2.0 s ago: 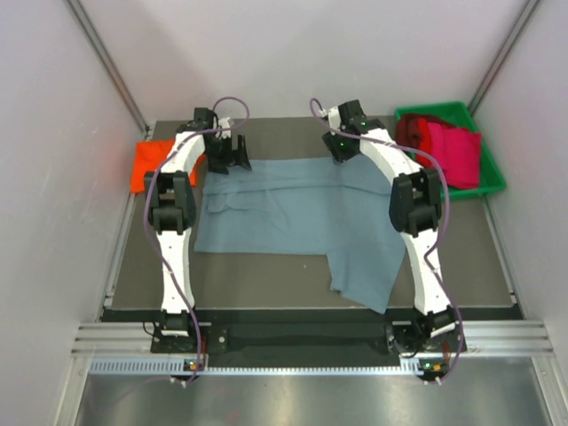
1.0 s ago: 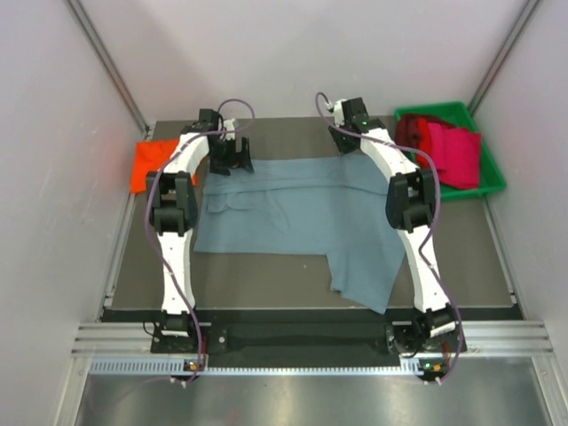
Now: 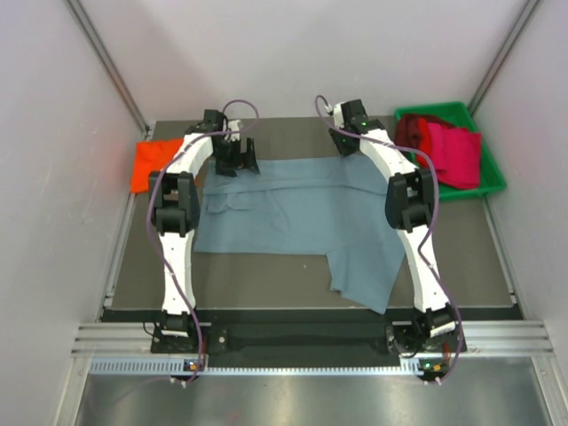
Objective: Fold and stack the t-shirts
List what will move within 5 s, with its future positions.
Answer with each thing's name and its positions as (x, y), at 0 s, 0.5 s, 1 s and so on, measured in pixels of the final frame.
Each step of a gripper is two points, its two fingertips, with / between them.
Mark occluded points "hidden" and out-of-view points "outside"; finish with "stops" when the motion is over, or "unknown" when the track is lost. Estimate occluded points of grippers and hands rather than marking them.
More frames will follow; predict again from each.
robot's right gripper: (342, 154)/(350, 150) (341, 159)/(350, 155) (343, 159)/(344, 159) (349, 157)/(349, 157) (341, 161)/(342, 161) (346, 181)/(346, 181) (330, 204)/(337, 200) (354, 171)/(369, 163) (360, 171)/(373, 163) (353, 177)/(365, 170) (361, 176)/(362, 176)

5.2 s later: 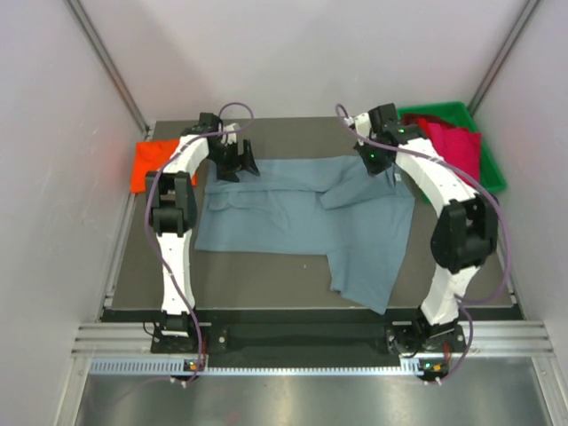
robot's left gripper: (238, 181)/(258, 175) (236, 184)/(256, 177) (235, 185)/(255, 178) (229, 185)/(249, 178) (226, 172)/(247, 165) (229, 195)/(250, 187) (228, 197)/(249, 190) (208, 208)/(230, 198) (203, 175)/(226, 168) (217, 178)/(235, 172) (216, 172)/(236, 167)
robot's right gripper: (371, 173)/(372, 172) (378, 212)/(378, 212) (385, 225)/(385, 225) (386, 224)/(405, 212) (363, 181)/(379, 176) (366, 185)/(383, 182) (375, 184)/(394, 181) (376, 181)/(395, 177) (374, 177)/(394, 173) stops

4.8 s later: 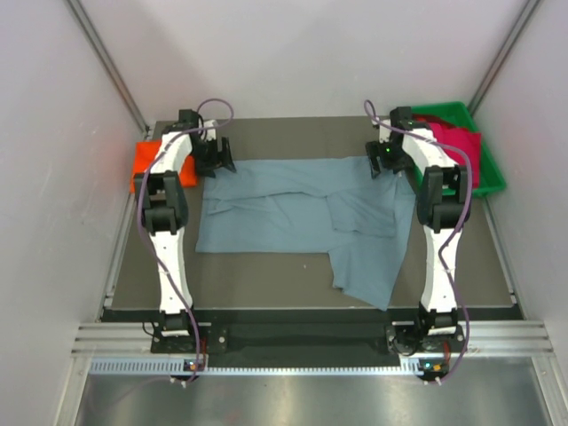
blue-grey t-shirt: (315, 216) (315, 216) (315, 215) (315, 215) (315, 215) (315, 212) (314, 205) stops
robot's left gripper: (216, 177)/(235, 171) (216, 166)/(235, 161) (212, 162)/(232, 158) (197, 165)/(220, 161) (200, 166)/(218, 164) (210, 166)/(210, 166) (209, 159)/(209, 159) (200, 154)/(213, 154) (185, 130)/(208, 135) (187, 193)/(208, 198) (182, 190)/(204, 194)
robot's right gripper: (373, 178)/(393, 173) (370, 166)/(391, 161) (372, 165)/(393, 160) (379, 158)/(400, 154) (384, 162)/(403, 158) (395, 167)/(395, 167) (394, 159)/(394, 159) (386, 155)/(405, 150) (387, 161)/(407, 146) (387, 258)/(393, 238) (383, 280)/(383, 259)

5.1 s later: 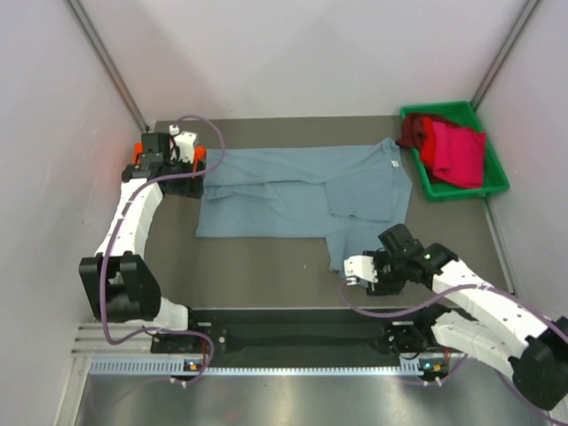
robot's left gripper: (181, 188)/(203, 192) (181, 187)/(203, 190) (181, 187)/(203, 190) (181, 188)/(203, 190) (175, 218)/(196, 214) (185, 237)/(200, 228) (191, 228)/(200, 222) (195, 227)/(201, 222) (199, 226)/(202, 223) (200, 230)/(204, 227) (202, 230)/(202, 230)
robot's right gripper: (383, 287)/(380, 266) (382, 293)/(378, 274) (383, 294)/(379, 276) (379, 284)/(379, 281) (377, 255)/(377, 255) (381, 250)/(382, 250) (385, 246)/(385, 246) (386, 244)/(386, 244) (386, 243)/(386, 242) stops

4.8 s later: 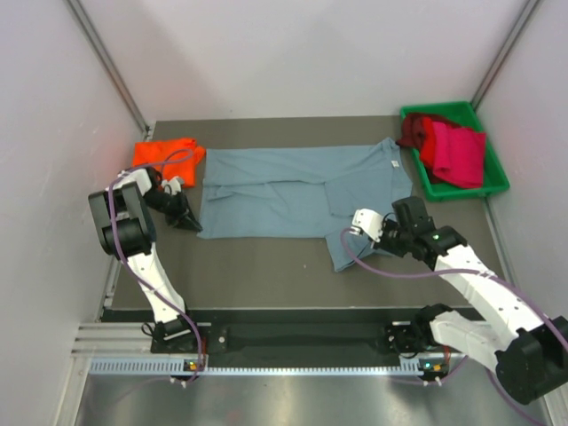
blue-grey t-shirt: (312, 197) (312, 191) (312, 186) (311, 180) (310, 183) (310, 180) (311, 178) stops
robot's left gripper: (202, 229)/(202, 229) (198, 219)/(198, 219) (194, 213)/(194, 213) (192, 210)/(192, 210) (192, 196)/(192, 196) (201, 174)/(201, 174) (211, 169)/(211, 169) (209, 170)/(209, 170) (201, 170)/(201, 170) (207, 170)/(207, 170) (205, 167)/(205, 167)
robot's right gripper: (387, 240)/(387, 240) (399, 226)/(399, 226) (414, 202)/(414, 202) (418, 179)/(418, 178) (406, 176)/(406, 176) (400, 147)/(400, 147) (393, 142)/(393, 142) (391, 134)/(391, 134) (381, 137)/(381, 137) (383, 137)/(383, 137) (387, 136)/(387, 136)

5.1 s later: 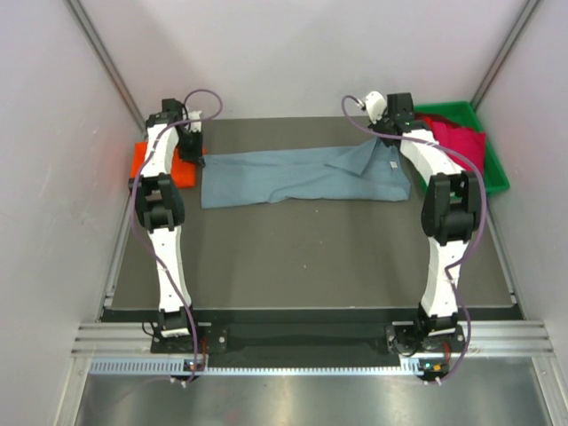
robot's left gripper: (204, 166)/(204, 166) (192, 172)/(208, 171) (195, 188)/(209, 184) (199, 196)/(212, 192) (206, 196)/(206, 196) (202, 199)/(202, 199) (191, 200)/(201, 198) (220, 170)/(225, 170) (234, 188)/(242, 187) stops
robot's right gripper: (388, 136)/(388, 136) (385, 155)/(400, 144) (404, 182)/(420, 177) (394, 198)/(404, 196) (402, 198)/(402, 198) (406, 201)/(406, 201) (403, 203)/(413, 201) (385, 156)/(395, 152) (360, 171)/(368, 168) (355, 172)/(362, 168) (356, 182)/(363, 179)

